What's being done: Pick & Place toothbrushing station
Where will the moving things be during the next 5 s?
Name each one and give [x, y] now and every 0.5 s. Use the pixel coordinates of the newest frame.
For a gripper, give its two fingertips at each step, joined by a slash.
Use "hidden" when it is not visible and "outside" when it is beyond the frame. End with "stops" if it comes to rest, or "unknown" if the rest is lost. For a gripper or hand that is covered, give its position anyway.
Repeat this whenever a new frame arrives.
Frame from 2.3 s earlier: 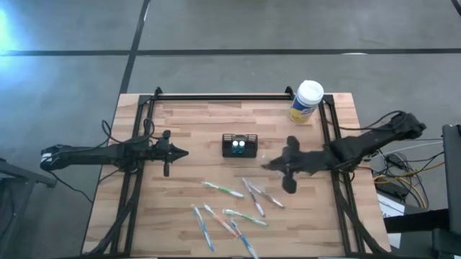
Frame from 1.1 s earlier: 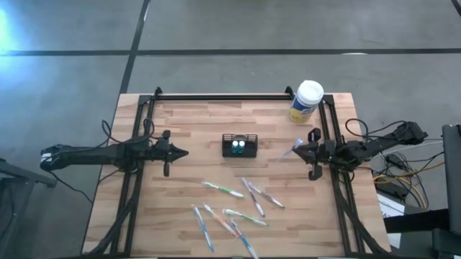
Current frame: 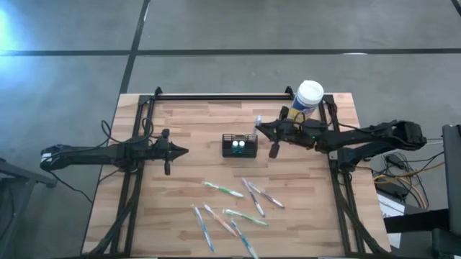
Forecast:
light blue toothbrush: [256, 128] [253, 131] [250, 135] [249, 137] stops
robot's right gripper: [255, 126]/[255, 125] [252, 128]/[252, 128] [248, 133]/[248, 133] [247, 135]/[249, 132] [250, 133]/[254, 126] [265, 148]/[267, 139] [269, 174]/[270, 167] [264, 192]/[266, 185] [267, 194]/[269, 187] [266, 190]/[269, 182] [266, 194]/[269, 186]

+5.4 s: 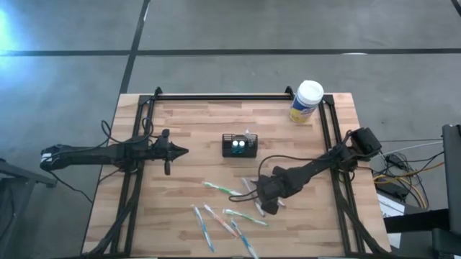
purple toothbrush: [267, 194] [265, 188] [252, 181] [234, 171] [225, 159] [222, 156] [221, 156] [219, 156] [210, 155] [195, 150] [191, 142]
robot's left gripper: [188, 152]/[188, 152] [188, 152]/[188, 153] [188, 155]/[188, 155] [191, 151]/[191, 153] [202, 140]/[201, 152] [214, 141]/[213, 155] [217, 144]/[215, 157] [217, 155]/[217, 156] [212, 154]/[212, 155] [192, 148]/[192, 149] [189, 142]/[189, 143]
robot's right gripper: [267, 196]/[269, 189] [268, 191]/[268, 190] [250, 179]/[251, 178] [226, 163]/[226, 162] [218, 156]/[218, 155] [216, 154]/[216, 153] [216, 154]/[216, 153] [216, 154]/[216, 153] [221, 158]/[222, 149] [249, 163]/[249, 155] [285, 148]/[285, 147]

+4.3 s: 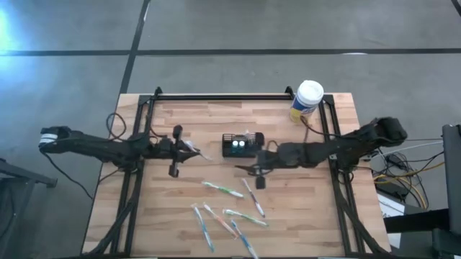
purple toothbrush: [198, 151] [189, 147] [194, 134] [219, 131] [227, 134] stops
robot's left gripper: [200, 150]/[200, 151] [189, 146]/[189, 147] [194, 133]/[194, 134] [220, 126]/[220, 127] [228, 129]/[228, 130] [231, 134]/[231, 135] [230, 133]/[231, 138] [220, 127]/[221, 138] [192, 133]/[193, 139] [187, 147]/[187, 147] [187, 148]/[187, 148]
robot's right gripper: [235, 164]/[235, 155] [272, 153]/[272, 149] [292, 148]/[292, 148] [289, 150]/[289, 150] [289, 150]/[289, 150] [289, 150]/[289, 150] [289, 150]/[289, 150] [289, 150]/[289, 150] [289, 150]/[289, 150] [289, 149]/[289, 149] [280, 155]/[280, 155]

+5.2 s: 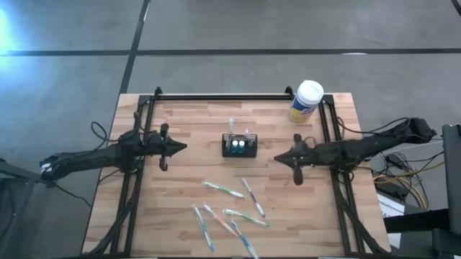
purple toothbrush: [254, 197] [254, 197] [254, 197] [254, 197] [254, 194] [254, 189] [254, 185] [250, 180] [244, 177] [237, 173] [234, 171]
robot's left gripper: [187, 147]/[187, 147] [187, 147]/[187, 147] [187, 149]/[187, 149] [187, 149]/[187, 150] [187, 150]/[187, 150] [187, 150]/[187, 150] [187, 151]/[187, 151] [194, 151]/[192, 157] [207, 152]/[204, 162] [225, 158]/[222, 169] [235, 164]/[231, 174]
robot's right gripper: [274, 159]/[274, 159] [256, 179]/[256, 179] [251, 192]/[252, 190] [249, 198]/[253, 189] [254, 194]/[255, 192] [254, 187]/[254, 186] [249, 186]/[249, 186] [245, 181]/[245, 180] [237, 174]/[237, 173] [233, 172]/[232, 171] [232, 169]/[232, 169]

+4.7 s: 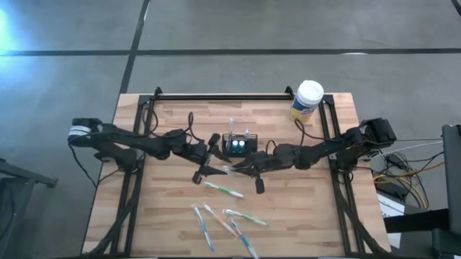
purple toothbrush: [234, 171] [234, 171] [230, 172] [224, 165] [222, 148] [225, 139] stops
robot's left gripper: [231, 161]/[226, 172] [235, 165]/[231, 173] [233, 170]/[233, 171] [227, 164]/[227, 165] [219, 142]/[219, 143] [226, 134]/[226, 135] [225, 132]/[225, 133] [229, 135]/[229, 135] [231, 138]/[232, 139] [225, 133]/[226, 140] [207, 131]/[207, 142]
robot's right gripper: [232, 169]/[232, 169] [232, 170]/[232, 169] [232, 171]/[232, 169] [235, 176]/[234, 166] [251, 170]/[251, 164] [268, 161]/[268, 161] stops

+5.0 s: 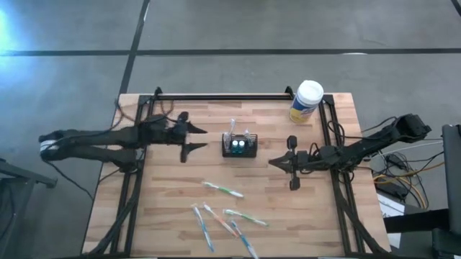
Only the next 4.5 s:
green toothbrush: [223, 189] [223, 189] [223, 189] [223, 189] [223, 189] [223, 189] [223, 189] [225, 186] [229, 180] [254, 168]
robot's left gripper: [207, 131]/[207, 142] [188, 142]/[188, 143] [188, 147]/[188, 148] stops
robot's right gripper: [269, 162]/[269, 162] [269, 162]/[268, 162] [260, 167]/[260, 167] [237, 172]/[237, 172] [224, 183]/[224, 181] [219, 191]/[220, 182] [222, 193]/[224, 184] [224, 189]/[224, 188] [228, 177]/[228, 177] [253, 166]/[253, 166]

